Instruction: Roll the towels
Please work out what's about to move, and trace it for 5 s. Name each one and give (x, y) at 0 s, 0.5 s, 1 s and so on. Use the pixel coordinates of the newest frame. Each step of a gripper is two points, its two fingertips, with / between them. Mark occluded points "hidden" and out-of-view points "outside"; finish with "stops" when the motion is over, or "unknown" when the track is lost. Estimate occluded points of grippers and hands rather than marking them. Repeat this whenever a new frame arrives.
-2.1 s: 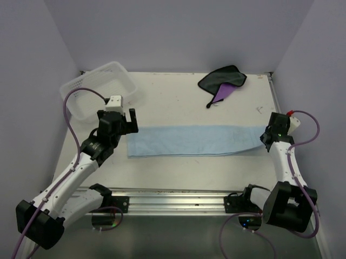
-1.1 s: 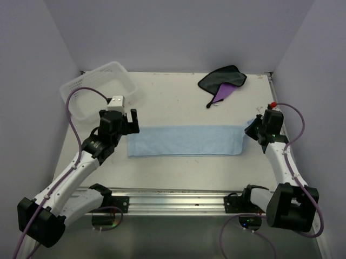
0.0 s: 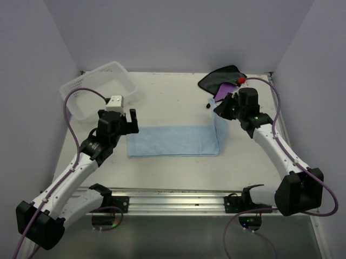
light blue towel: (181, 139) (177, 138) (174, 138) (169, 138) (165, 139) (163, 140) (162, 141) stops
robot's left gripper: (116, 120)/(136, 120) (116, 120)/(136, 120) (114, 120)/(134, 119) (112, 119)/(132, 118) (106, 118)/(127, 116) stops
robot's right gripper: (215, 110)/(216, 110) (200, 109)/(201, 110) (184, 111)/(184, 111) (171, 108)/(172, 108) (158, 115)/(158, 115) (149, 123)/(150, 123) (141, 129)/(142, 129) (135, 139)/(136, 139) (132, 140)/(136, 140) (167, 133)/(171, 133) (196, 138)/(202, 139)

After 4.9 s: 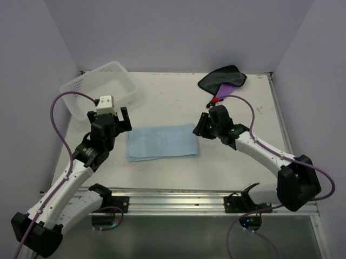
light blue towel: (162, 142) (162, 142) (162, 142) (163, 143) (168, 145) (174, 147) stops
robot's left gripper: (105, 119)/(126, 116) (106, 119)/(127, 117) (107, 119)/(128, 117) (108, 119)/(129, 118) (121, 120)/(140, 120) (163, 132)/(174, 133) (192, 134)/(192, 134) (201, 143)/(201, 143) (199, 149)/(199, 149) (200, 153)/(200, 153) (200, 154)/(200, 154)
robot's right gripper: (193, 132)/(199, 133) (194, 145)/(200, 147) (193, 149)/(198, 151) (194, 150)/(195, 151) (200, 151)/(200, 151) (208, 157)/(208, 157) (210, 157)/(210, 157) (209, 156)/(210, 156) (209, 156)/(209, 156) (207, 156)/(207, 156) (204, 155)/(205, 155)

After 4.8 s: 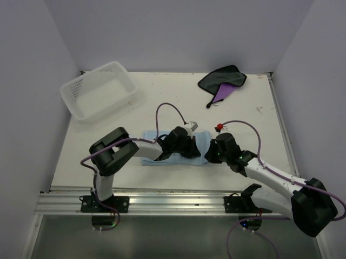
robot's left gripper: (200, 154)/(200, 154) (200, 154)/(200, 154) (199, 150)/(199, 150) (187, 152)/(187, 152) (185, 155)/(185, 155) stops
robot's right gripper: (205, 156)/(206, 156) (202, 155)/(202, 155) (202, 155)/(203, 155) (203, 156)/(204, 156) (200, 155)/(201, 155) (198, 157)/(199, 157) (195, 158)/(198, 158) (193, 158)/(198, 157) (193, 158)/(196, 157) (194, 158)/(194, 158) (194, 159)/(194, 159)

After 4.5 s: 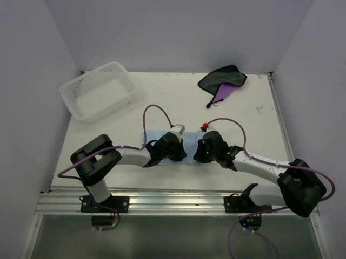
robot's left gripper: (186, 154)/(186, 154) (185, 154)/(185, 154) (179, 145)/(187, 148) (187, 141)/(187, 141) (195, 138)/(195, 138) (197, 140)/(197, 140) (194, 143)/(194, 143) stops
robot's right gripper: (194, 158)/(194, 158) (194, 159)/(194, 159) (192, 158)/(192, 158) (192, 159)/(192, 159) (193, 159)/(193, 159) (193, 159)/(193, 159) (193, 159)/(194, 159) (193, 159)/(196, 159) (195, 162)/(200, 161) (200, 156)/(208, 157) (198, 156)/(205, 159)

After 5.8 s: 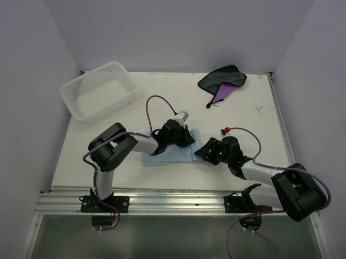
light blue towel: (172, 147) (172, 147) (172, 147) (173, 147) (173, 147) (174, 148) (175, 149) (177, 151) (180, 153) (183, 154) (185, 154)
robot's left gripper: (194, 140)/(194, 140) (193, 140)/(193, 140) (194, 140)/(194, 140) (195, 140)/(195, 140) (201, 135)/(201, 135) (204, 134)/(204, 134) (202, 132)/(202, 132) (203, 131)/(203, 131) (201, 128)/(201, 128) (198, 128)/(198, 128) (191, 126)/(191, 126)
robot's right gripper: (195, 153)/(201, 157) (193, 152)/(198, 155) (198, 155)/(198, 155) (199, 156)/(199, 156) (199, 156)/(199, 156) (200, 156)/(200, 156) (202, 157)/(202, 157) (203, 158)/(204, 158) (205, 161)/(206, 161) (210, 158)/(211, 158) (212, 157)/(213, 157)

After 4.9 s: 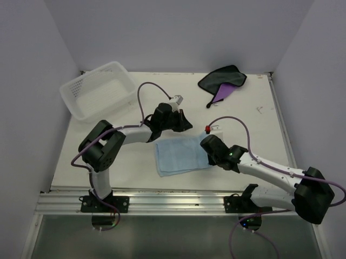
light blue towel: (185, 154) (184, 154) (182, 154) (180, 155) (178, 155) (176, 155) (176, 155) (176, 155) (177, 155) stops
robot's left gripper: (192, 126)/(192, 126) (187, 128)/(187, 128) (184, 126)/(184, 126) (181, 125)/(181, 125) (186, 126)/(186, 126) (192, 129)/(192, 129) (194, 136)/(194, 136) stops
robot's right gripper: (212, 157)/(213, 157) (208, 157)/(209, 157) (203, 158)/(204, 158) (199, 160)/(199, 160) (195, 161)/(195, 161) (193, 161)/(193, 160) (193, 161)/(194, 161) (194, 161)/(194, 160) (194, 163)/(196, 159) (194, 165)/(198, 158) (196, 167)/(203, 160)

